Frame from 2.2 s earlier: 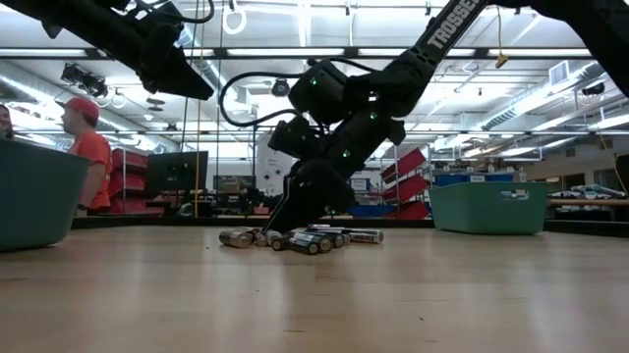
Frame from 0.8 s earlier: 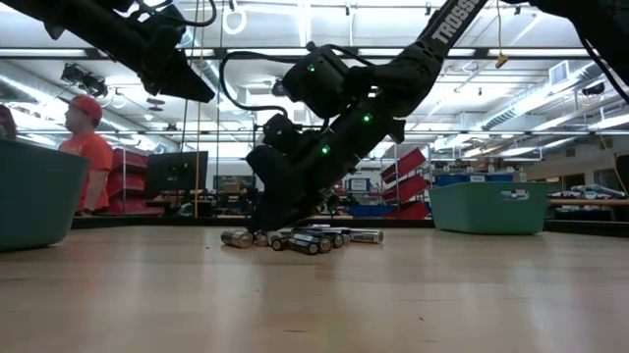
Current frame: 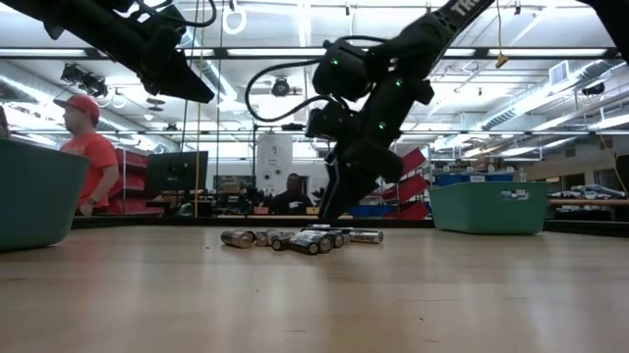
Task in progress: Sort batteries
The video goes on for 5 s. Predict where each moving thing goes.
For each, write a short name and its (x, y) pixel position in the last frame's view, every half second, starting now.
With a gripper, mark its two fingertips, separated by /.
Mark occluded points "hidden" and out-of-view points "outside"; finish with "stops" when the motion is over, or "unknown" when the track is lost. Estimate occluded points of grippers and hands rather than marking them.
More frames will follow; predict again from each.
black and copper battery: (305, 233) (305, 233) (305, 233) (301, 232) (300, 231) (297, 204) hidden hidden hidden hidden hidden
robot's left gripper: (209, 101)/(213, 97) (210, 101)/(213, 98) (213, 108)/(216, 106) (217, 112)/(221, 110) stops
robot's right gripper: (325, 221)/(321, 217) (318, 226)/(311, 220) (318, 228)/(310, 223) (312, 241)/(303, 235) (310, 241)/(309, 240) (306, 211)/(306, 210) (366, 156)/(367, 156) (457, 179)/(460, 179) (478, 193)/(481, 193) stops

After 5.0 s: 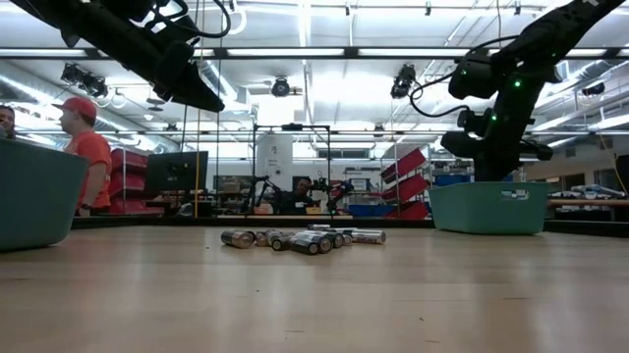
robot's left gripper: (220, 110)/(223, 108) (220, 110)/(223, 108) (218, 112)/(222, 110) (221, 111)/(222, 107) (219, 113)/(221, 107) (215, 119)/(216, 113) stops
robot's right gripper: (478, 191)/(483, 191) (477, 191)/(484, 191) (473, 186)/(480, 187) (395, 121)/(400, 125) (325, 103)/(328, 107) (278, 126)/(280, 128) (276, 193)/(277, 192) (275, 205)/(276, 202) (267, 227)/(269, 223) (278, 238)/(279, 233) (282, 239)/(283, 236)

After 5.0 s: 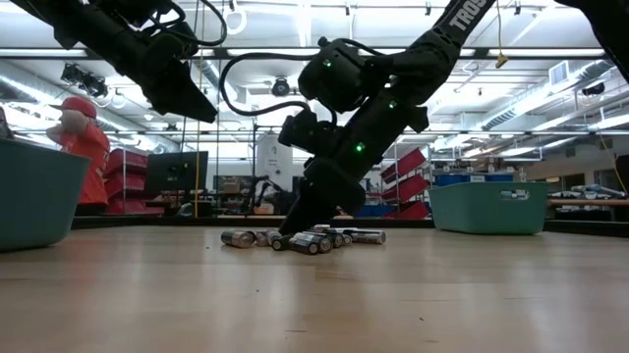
black and copper battery: (278, 236) (280, 220) (283, 203) (317, 181) (402, 155) (460, 173) hidden hidden hidden hidden hidden
robot's left gripper: (213, 121)/(215, 115) (214, 121)/(215, 115) (214, 121)/(215, 115) (214, 121)/(215, 116) (214, 121)/(215, 116) (216, 117)/(217, 113) (216, 117)/(218, 112) (216, 117)/(218, 112) (216, 117)/(218, 112) (210, 125)/(211, 120) (219, 98)/(207, 89)
robot's right gripper: (282, 239)/(283, 236) (282, 236)/(282, 236) (277, 225)/(277, 225) (329, 181)/(330, 181) (408, 156)/(408, 156) (466, 173)/(467, 173) (467, 192)/(469, 192) (459, 192)/(463, 192) (458, 192)/(463, 193) (445, 174)/(450, 176) (402, 114)/(405, 117)

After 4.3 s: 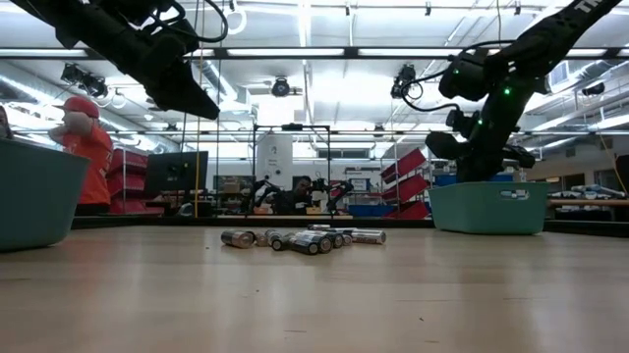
robot's left gripper: (216, 118)/(217, 113) (213, 113)/(207, 105) (224, 116)/(212, 109) (229, 115)/(223, 110) (234, 100)/(228, 93) (225, 68)/(211, 53) (236, 25)/(230, 10) outside outside outside outside
robot's right gripper: (457, 191)/(463, 191) (419, 137)/(424, 140) (375, 80)/(377, 84) (320, 107)/(323, 110) (300, 143)/(304, 145) (299, 140)/(304, 144) (260, 137)/(266, 141) (232, 178)/(239, 181) (224, 204)/(230, 203) (227, 217)/(244, 214) (229, 225)/(248, 222)

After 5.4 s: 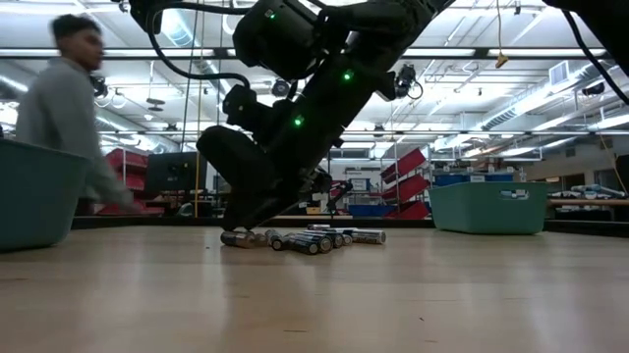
black and copper battery: (252, 238) (252, 238) (255, 238) (258, 237) (259, 228) (245, 239) stops
black and copper battery: (237, 239) (237, 239) (234, 239) (233, 239) (233, 239) (227, 240) (222, 240) stops
thin silver battery: (338, 238) (338, 238) (338, 238) (343, 238) (345, 238) (345, 238) (345, 238) (345, 238) (347, 238) (349, 238) (360, 238)
robot's left gripper: outside outside outside outside outside (197, 8)/outside (185, 41)/(171, 21) (171, 44)/(150, 24) (174, 39)/(154, 19) (180, 31)/(162, 11) (180, 30)/(163, 10)
robot's right gripper: (227, 227)/(245, 225) (227, 227)/(245, 225) (223, 246)/(240, 244) (230, 246)/(235, 245) (225, 227)/(225, 227) (229, 201)/(229, 201) (236, 198)/(238, 198) (235, 212)/(245, 211) (240, 217)/(254, 214) (252, 238)/(266, 234) (258, 243)/(267, 240)

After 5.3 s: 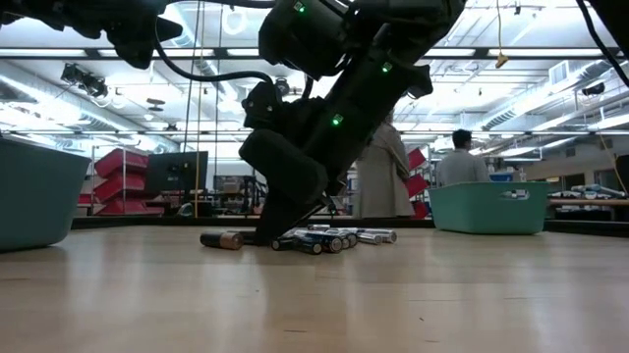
black and copper battery: (247, 238) (242, 236) (239, 198) (288, 108) (361, 88) (425, 104) (468, 143) hidden hidden hidden hidden
silver Energizer battery: (378, 235) (381, 235) (386, 235) (395, 234) (404, 233) (414, 233) (424, 232) (433, 232) (441, 231) (447, 230) (449, 230)
robot's left gripper: (180, 30)/(163, 10) (183, 33)/(167, 13) (185, 28)/(170, 9) (186, 29)/(171, 10) (193, 30)/(186, 16) (198, 37)/(201, 36) (200, 27)/(206, 25) (203, 34)/(207, 30) (205, 41)/(206, 37) (206, 30)/(208, 25) (206, 28)/(208, 22)
robot's right gripper: (260, 242)/(265, 240) (257, 238)/(259, 237) (253, 197)/(255, 197) (299, 109)/(301, 110) (370, 88)/(372, 88) (435, 95)/(437, 95) (471, 143)/(474, 143) (480, 177)/(483, 177) (471, 192)/(474, 192) (469, 195)/(472, 195) (466, 194)/(469, 194)

